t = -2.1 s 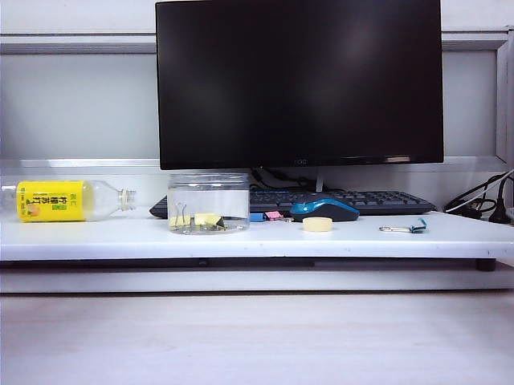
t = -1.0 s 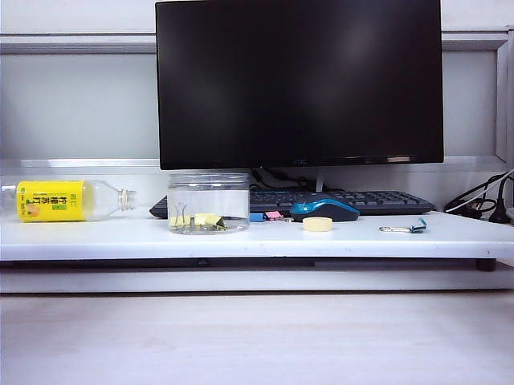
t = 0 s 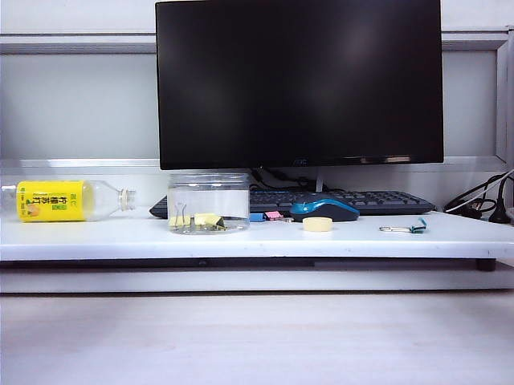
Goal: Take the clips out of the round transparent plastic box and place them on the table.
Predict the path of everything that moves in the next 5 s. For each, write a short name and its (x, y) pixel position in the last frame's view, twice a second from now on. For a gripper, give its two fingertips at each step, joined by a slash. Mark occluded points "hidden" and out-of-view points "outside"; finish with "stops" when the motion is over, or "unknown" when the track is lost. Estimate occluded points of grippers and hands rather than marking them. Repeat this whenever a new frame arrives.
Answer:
robot's left gripper: outside outside outside outside outside (13, 27)/outside (147, 100)/(171, 82) (190, 123)/(215, 117) (194, 146)/(217, 146) (189, 160)/(210, 158) (200, 159)/(220, 158)
robot's right gripper: outside outside (502, 147)/(506, 152) (493, 69)/(500, 92) (505, 25)/outside outside (476, 77)/(501, 100) (410, 61)/(433, 88) (395, 62)/(419, 89) (379, 107)/(407, 130) (368, 103)/(395, 126)

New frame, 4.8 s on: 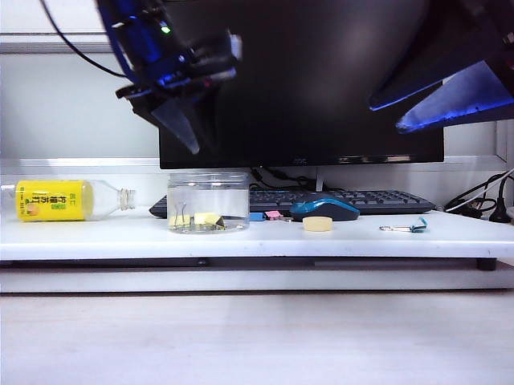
round transparent plastic box: (209, 204) (209, 204) (209, 204) (193, 205) (181, 205) (174, 205) stops
yellow binder clip: (205, 220) (205, 220) (205, 220) (187, 221) (176, 221) (169, 222) stops
yellow binder clip: (180, 219) (180, 219) (180, 219) (164, 220) (153, 221) (146, 221) stops
yellow binder clip: (214, 221) (214, 221) (214, 221) (196, 223) (183, 223) (177, 224) stops
robot's left gripper: (199, 151)/(220, 150) (198, 163)/(220, 160) (198, 180)/(228, 174) (188, 208)/(218, 206) (171, 206)/(199, 209) (169, 218)/(196, 222) (184, 223)/(191, 224) (179, 213)/(191, 216) (164, 197)/(171, 200) (170, 199)/(174, 201) (168, 205)/(171, 207)
robot's right gripper: (368, 103)/(395, 126) (368, 103)/(395, 126) (369, 104)/(396, 126) (369, 105)/(396, 127) (370, 106)/(397, 127) (371, 107)/(398, 128) (374, 109)/(401, 129) (374, 110)/(401, 129) (374, 110)/(401, 129) (372, 108)/(398, 128) (328, 48)/(362, 77)

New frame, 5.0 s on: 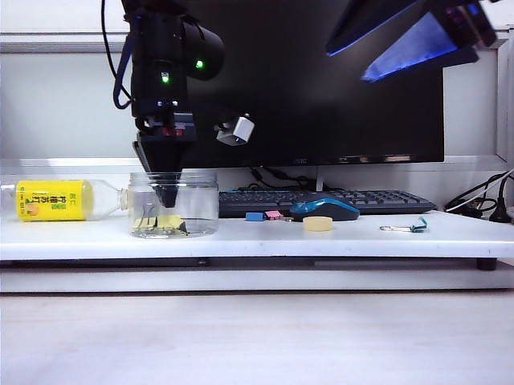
yellow binder clip: (166, 222) (163, 223) (159, 226) (164, 226) (169, 203) (172, 163) (230, 138) (255, 164) (266, 204) (271, 211) (283, 222)
robot's left gripper: (168, 206)/(172, 208) (170, 219)/(174, 221) (173, 228)/(176, 231) (177, 228)/(179, 229) (180, 215)/(182, 217) (185, 162)/(187, 163) (242, 133)/(245, 134) (268, 159)/(272, 159) (278, 201)/(282, 201) (276, 203)/(287, 206) (261, 194)/(277, 200)
robot's right gripper: (326, 50)/(360, 79) (321, 51)/(355, 79) (321, 52)/(355, 80) (322, 52)/(355, 80) (321, 53)/(355, 80) (321, 56)/(355, 83) (339, 64)/(373, 86) (391, 29)/(425, 52) (391, 31)/(425, 54) (392, 35)/(426, 58) (393, 37)/(427, 60)

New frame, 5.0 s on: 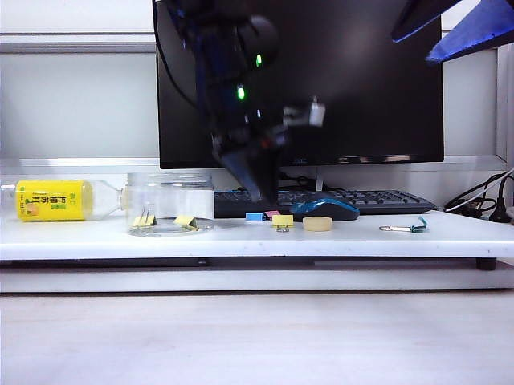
round transparent plastic box: (170, 205) (170, 205) (170, 205) (170, 205) (170, 205) (166, 205) (165, 205) (165, 205) (157, 205) stops
yellow binder clip: (144, 220) (144, 220) (144, 220) (144, 220) (144, 220) (141, 220) (141, 220) (141, 220) (133, 220) (139, 218) (137, 220)
yellow binder clip: (186, 222) (186, 222) (186, 222) (186, 222) (186, 222) (183, 222) (182, 222) (182, 222) (174, 222) stops
robot's left gripper: (261, 196)/(277, 201) (200, 123)/(217, 125) (170, 152)/(192, 154) (168, 172)/(194, 173) (161, 183)/(184, 184) (141, 196)/(157, 203) (147, 196)/(168, 202) (146, 199)/(169, 204) (136, 215)/(158, 223) (151, 217)/(154, 218) (170, 219)/(174, 220)
robot's right gripper: (393, 37)/(427, 60) (387, 48)/(421, 71) (385, 45)/(418, 71) (384, 45)/(417, 71) (375, 32)/(405, 62) stops

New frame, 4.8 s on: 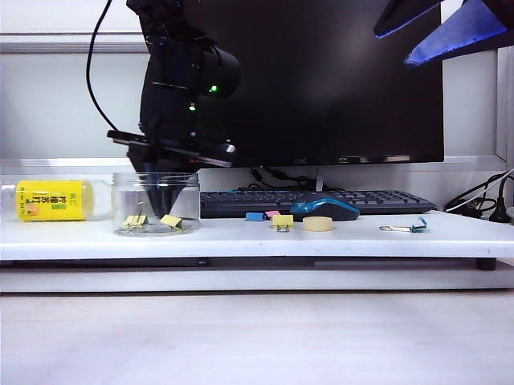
round transparent plastic box: (156, 205) (162, 204) (165, 204) (165, 204) (165, 204) (165, 204) (166, 204) (165, 204) (164, 200) (175, 198) (185, 199)
yellow binder clip: (135, 220) (140, 220) (143, 220) (143, 220) (143, 220) (143, 220) (145, 219) (146, 219) (139, 211) (158, 209) (176, 212)
yellow binder clip: (172, 222) (178, 222) (181, 222) (181, 222) (181, 222) (179, 222) (178, 222) (176, 222) (175, 220) (188, 218) (199, 218)
robot's left gripper: (161, 218)/(166, 220) (148, 207)/(156, 211) (145, 198)/(155, 203) (145, 206)/(158, 212) (142, 211)/(156, 217) (154, 216)/(165, 221) (162, 215)/(169, 219) (147, 209)/(153, 215) (136, 204)/(153, 216) (147, 205)/(171, 219) (176, 216)/(195, 223)

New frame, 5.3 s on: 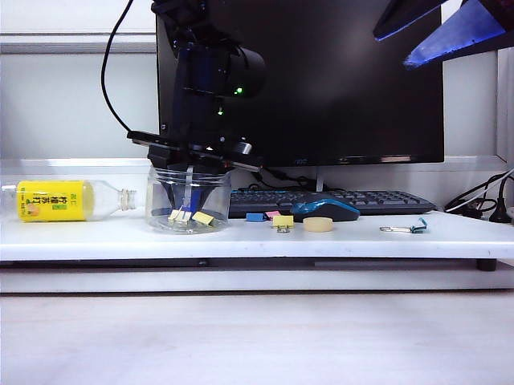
yellow binder clip: (181, 215) (181, 213) (181, 198) (185, 142) (222, 108) (266, 148) (282, 188) (284, 203) (297, 217) stops
robot's left gripper: (180, 220)/(195, 225) (183, 220)/(193, 222) (183, 203)/(191, 205) (179, 144)/(186, 145) (222, 115)/(230, 113) (283, 136)/(290, 134) (284, 194)/(291, 194) (279, 191)/(291, 191) (230, 122)/(239, 123) (170, 146)/(182, 145) (183, 173)/(197, 169)
robot's right gripper: (374, 36)/(404, 65) (374, 36)/(404, 65) (377, 41)/(407, 69) (386, 52)/(418, 75) (426, 77)/(464, 89) (456, 82)/(496, 93) (448, 78)/(487, 91) (447, 78)/(485, 91) (443, 75)/(481, 90) (422, 54)/(456, 77) (421, 52)/(455, 76)

